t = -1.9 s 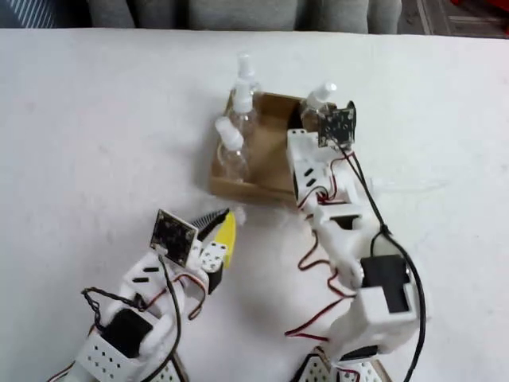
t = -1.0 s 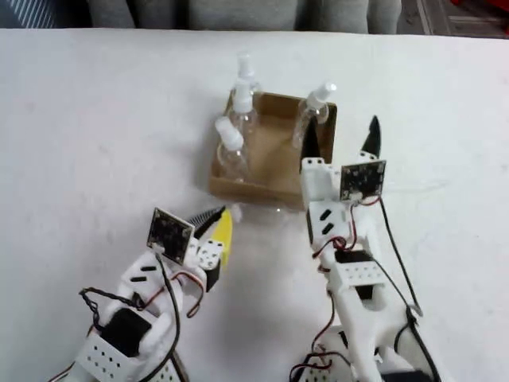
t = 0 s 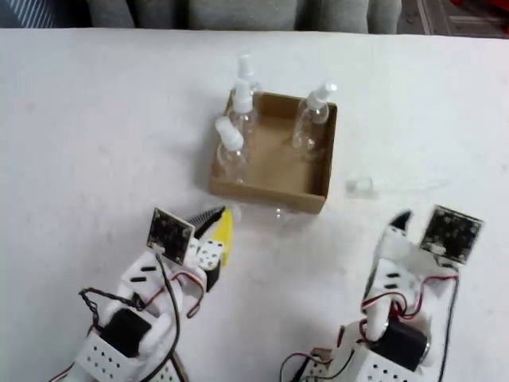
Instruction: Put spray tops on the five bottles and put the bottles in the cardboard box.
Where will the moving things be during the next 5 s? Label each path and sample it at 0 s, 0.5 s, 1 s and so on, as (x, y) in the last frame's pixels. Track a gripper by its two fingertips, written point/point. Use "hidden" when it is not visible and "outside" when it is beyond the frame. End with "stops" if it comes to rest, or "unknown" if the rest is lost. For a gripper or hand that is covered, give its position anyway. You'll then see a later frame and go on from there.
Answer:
clear plastic bottle: (263, 214) (263, 214) (263, 214) (263, 214) (263, 218) (263, 227) (263, 220) (263, 209) (263, 213) (263, 219) (263, 235)
left gripper: (224, 207)/(229, 209) (226, 197)/(232, 200) (229, 187)/(236, 190) (236, 191)/(242, 194) (234, 196)/(240, 200) (231, 198)/(237, 202) (237, 203)/(241, 212) (246, 208)/(247, 224) (247, 201)/(248, 234) (247, 201)/(247, 234) (247, 216)/(245, 256)
right gripper: (410, 211)/(437, 216) (408, 226)/(426, 229) (405, 241)/(416, 243) (404, 247)/(412, 248) (404, 247)/(412, 248) (404, 247)/(412, 248) (404, 247)/(412, 248) (404, 247)/(412, 248) (400, 246)/(408, 247) stops

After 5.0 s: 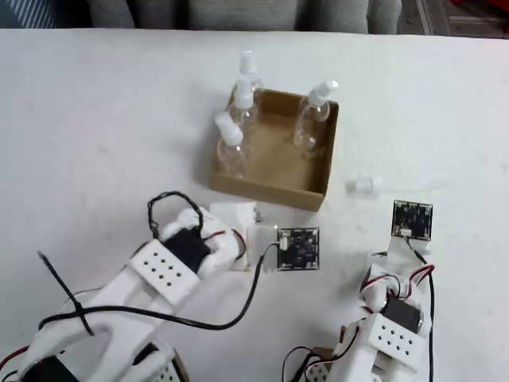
clear plastic bottle: (263, 235) hidden hidden hidden hidden (269, 231) (238, 220) (197, 214) (178, 204) stops
left gripper: (247, 216)/(245, 256) (259, 198)/(259, 230) (259, 199)/(259, 230) (258, 205)/(257, 238) (258, 208)/(257, 238) (259, 217)/(267, 255) (225, 213)/(246, 243) (180, 212)/(214, 232) (163, 202)/(201, 216) (162, 199)/(200, 210) (163, 198)/(201, 209)
right gripper: (398, 247)/(406, 248) (398, 247)/(406, 248) (398, 247)/(406, 248) (398, 247)/(406, 248) (398, 247)/(406, 248) (398, 247)/(406, 248) (398, 247)/(406, 248) (402, 244)/(413, 244) (409, 208)/(425, 195) (393, 196)/(402, 171) (394, 192)/(399, 162)

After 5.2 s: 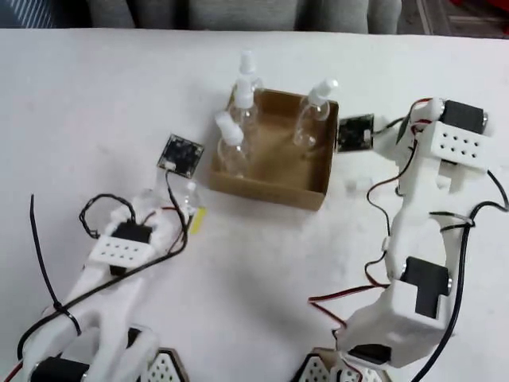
clear plastic bottle: (177, 201) (177, 201) (177, 201) (177, 201) (177, 201) (177, 201) (177, 200) (182, 190) (190, 188) (193, 195) (198, 201)
white spray top: (370, 186) (370, 186) (370, 186) hidden hidden hidden hidden hidden hidden (308, 107) (259, 86)
left gripper: (163, 197)/(202, 208) (163, 197)/(202, 208) (163, 197)/(202, 208) (163, 197)/(202, 208) (163, 197)/(202, 208) (163, 197)/(202, 208) (164, 194)/(203, 206) (172, 176)/(213, 187) (179, 168)/(221, 175) (185, 174)/(224, 181) (190, 183)/(228, 190)
right gripper: (401, 189)/(406, 160) (391, 193)/(391, 166) (381, 192)/(380, 173) (381, 186)/(382, 172) (390, 177)/(393, 164) (398, 169)/(404, 156) (404, 163)/(417, 155) (383, 158)/(400, 154) (344, 132)/(364, 128) (295, 113)/(319, 105) (239, 82)/(270, 73)

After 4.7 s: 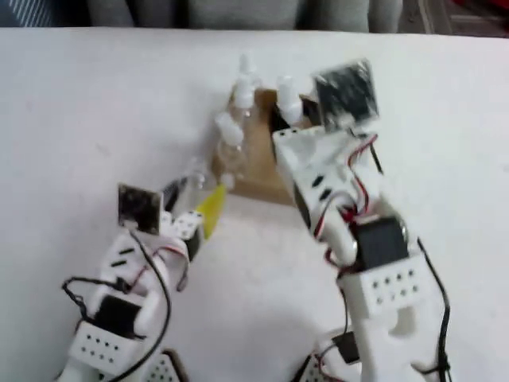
clear plastic bottle: (194, 197) (200, 205) (202, 208) (202, 209) stops
white spray top: (290, 105) (238, 73) (213, 78) (207, 83) (207, 92) (211, 112) (219, 135) (213, 156) (211, 162) stops
left gripper: (187, 177)/(225, 185) (192, 186)/(230, 194) (193, 189)/(231, 200) (193, 189)/(231, 203) stops
right gripper: (275, 107)/(302, 98) (215, 65)/(249, 56) (192, 75)/(223, 65) (188, 84)/(218, 75) (189, 93)/(219, 85) (194, 113)/(222, 108) (203, 137)/(230, 133) (199, 159)/(224, 154) (198, 166)/(223, 160) (198, 169)/(223, 163) (199, 173)/(225, 166)

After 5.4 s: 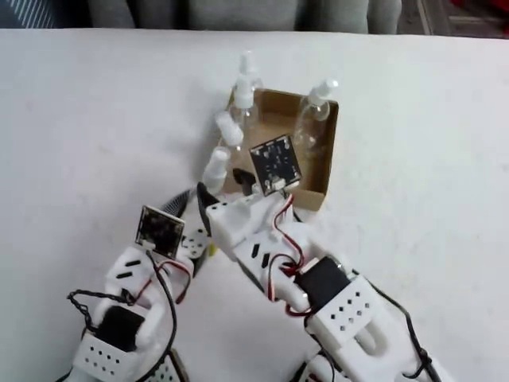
clear plastic bottle: (204, 212) (204, 211) (203, 209) (202, 209) (203, 207) (220, 198) (221, 186) (212, 174) (228, 168) (244, 163) (251, 166)
white spray top: (216, 169) (216, 169) (214, 170) (212, 169) (214, 167) (222, 160) (208, 151) (187, 142) (210, 124) (233, 106) (233, 119)
left gripper: (194, 189)/(232, 205) (195, 189)/(233, 202) (193, 189)/(233, 201) (192, 189)/(231, 202) (192, 187)/(233, 200) (202, 180)/(251, 189) (197, 172)/(249, 176) (184, 162)/(235, 164) (204, 150)/(250, 151) (224, 137)/(265, 137) (228, 144)/(272, 144)
right gripper: (200, 183)/(235, 169) (224, 167)/(255, 156) (244, 149)/(253, 147) (228, 158)/(237, 155) (258, 168)/(267, 166) (326, 196)/(335, 194) (318, 209)/(326, 207) (277, 212)/(285, 209) (252, 221)/(261, 217) (228, 230)/(236, 225) (246, 222)/(254, 218)

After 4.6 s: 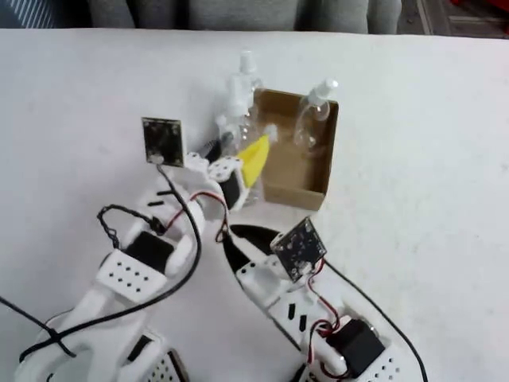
clear plastic bottle: (247, 162) (251, 167) (256, 172) (267, 161) (290, 162) (301, 164) (301, 159) stops
white spray top: (238, 102) (232, 123) (226, 145) (241, 135) (284, 135) (303, 138) (304, 134) (306, 133) (307, 134) stops
left gripper: (228, 135)/(268, 135) (228, 146)/(272, 146) (227, 158)/(277, 158) (242, 148)/(289, 149) (272, 144)/(316, 151) (285, 145)/(328, 155) (286, 144)/(326, 153) (287, 144)/(325, 153) (288, 146)/(325, 154) (286, 144)/(329, 155) (285, 144)/(333, 158)
right gripper: (223, 232)/(231, 226) (252, 220)/(260, 216) (282, 208)/(289, 207) (337, 204)/(345, 205) (363, 204)/(371, 206) stops

